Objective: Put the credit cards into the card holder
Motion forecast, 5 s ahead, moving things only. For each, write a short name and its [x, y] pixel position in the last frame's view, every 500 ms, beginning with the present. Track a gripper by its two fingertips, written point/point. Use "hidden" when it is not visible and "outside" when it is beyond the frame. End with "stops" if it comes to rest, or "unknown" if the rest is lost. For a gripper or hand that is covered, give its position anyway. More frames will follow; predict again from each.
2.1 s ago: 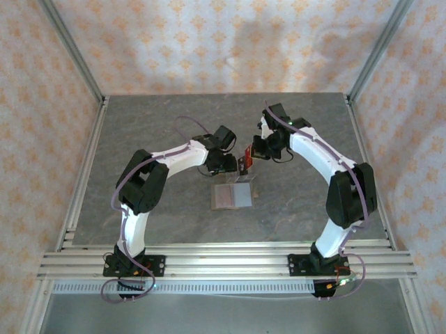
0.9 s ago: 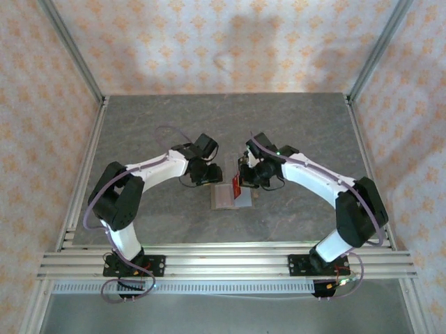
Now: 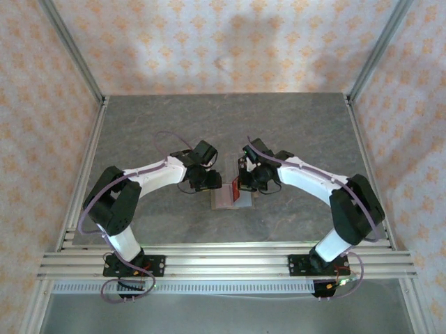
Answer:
red credit card: [236, 189] [235, 191] [235, 192] [236, 192] [238, 188] [242, 179] [239, 181] [235, 185] [233, 183] [233, 185] [235, 186]
black credit card: [242, 166] [242, 166] [242, 166] [242, 166] [243, 164] [243, 158] [243, 153] stops
clear plastic card stand: [240, 168] [240, 168] [240, 168] [240, 168] [241, 166] [241, 160] [242, 156] stops
robot's left gripper: [209, 187]/[218, 186] [213, 190]/[222, 190] [217, 195]/[226, 194] [218, 195]/[227, 194] [217, 195]/[225, 195] [216, 196]/[225, 195] [210, 193]/[220, 193] [209, 195]/[220, 196] stops
robot's right gripper: [240, 188]/[240, 188] [240, 190]/[240, 190] [238, 190]/[241, 190] [237, 191]/[238, 192] [239, 190]/[239, 190] [245, 177]/[245, 177] [242, 186]/[242, 186] [237, 188]/[237, 188] [235, 185]/[235, 185] [236, 188]/[236, 188] [238, 188]/[238, 188]

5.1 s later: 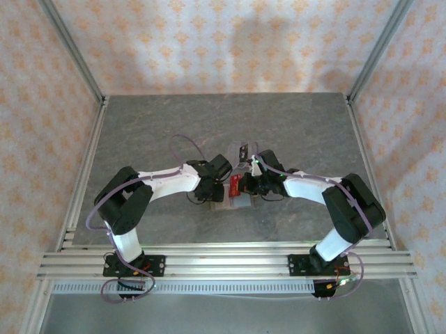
red credit card: [235, 186] [234, 185] [234, 187] [233, 191] [232, 194] [230, 195] [226, 195] [225, 196] stops
robot's right gripper: [238, 188]/[238, 188] [237, 187]/[237, 187] [237, 191]/[237, 191] [236, 193]/[236, 193] [235, 198]/[235, 198] [234, 199]/[234, 199] [228, 199]/[228, 199] [228, 198]/[234, 199] [232, 190]/[232, 190] [232, 192]/[232, 192] [228, 193]/[228, 193]

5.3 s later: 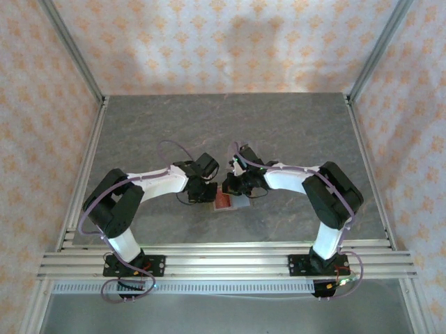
robot's right gripper: [223, 192]/[223, 192] [234, 184]/[238, 184] [239, 188]/[244, 187] [239, 188]/[239, 188] [239, 185]/[239, 185] [224, 185]/[224, 185] [214, 187]/[218, 188] [220, 188]/[224, 189] [222, 190]/[229, 191] [230, 188]/[237, 188] [235, 188]/[241, 187]

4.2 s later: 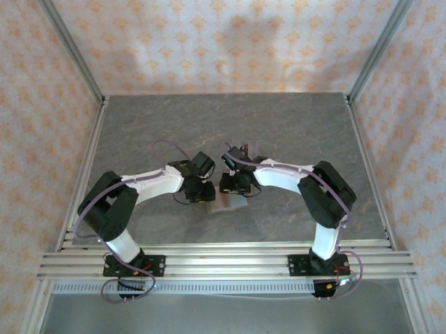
robot's left gripper: [206, 199]/[212, 198] [207, 199]/[212, 198] [207, 198]/[212, 198] [208, 198]/[212, 198] [208, 198]/[213, 197] [206, 198]/[211, 198] [193, 203]/[200, 202] [189, 199]/[200, 197] [198, 200]/[208, 200] stops
robot's right gripper: [223, 190]/[230, 191] [232, 186]/[239, 185] [235, 189]/[240, 188] [235, 189]/[235, 189] [228, 186]/[228, 186] [216, 188]/[220, 189] [205, 183]/[212, 185] [206, 175]/[212, 177] [242, 145]/[248, 146] [246, 152]/[250, 152] [247, 153]/[247, 153]

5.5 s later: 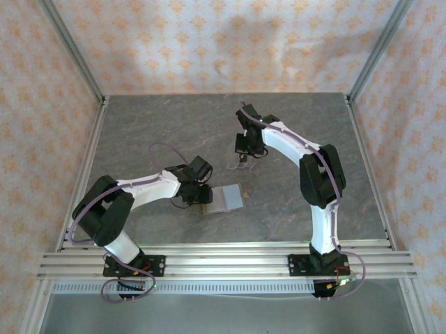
black credit card: [243, 153] [243, 153] [243, 153] [243, 153] [242, 153] [240, 154] [240, 152] [234, 163] [228, 173] [223, 182] [222, 183]
robot's right gripper: [243, 152]/[244, 152] [245, 151]/[250, 152] [244, 153]/[246, 153] [246, 151]/[250, 151] [245, 154]/[248, 154] [245, 154]/[245, 154] [243, 148]/[243, 148] [243, 153]/[243, 153] [232, 177]/[232, 177] [227, 180]/[227, 180] [225, 183]/[225, 183]

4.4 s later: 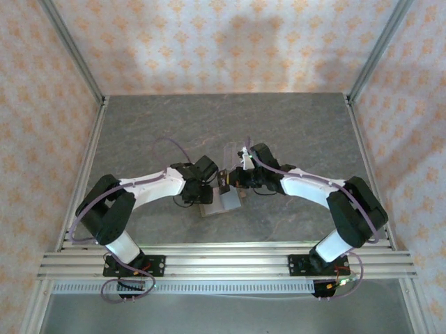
black credit card: [224, 182] [222, 183] [221, 184] [221, 190] [221, 197] [220, 200] [217, 201] [215, 201] stops
robot's left gripper: [196, 199]/[207, 199] [197, 200]/[205, 200] [197, 200]/[205, 200] [198, 200]/[206, 200] [198, 200]/[206, 200] [198, 200]/[206, 200] [198, 200]/[206, 200] [192, 196]/[203, 195] [198, 206]/[199, 206] stops
robot's right gripper: [228, 180]/[228, 180] [226, 183]/[226, 183] [225, 184]/[225, 184] [227, 191]/[227, 191] [228, 198]/[228, 198] [227, 198]/[227, 198] [223, 199]/[223, 199] stops

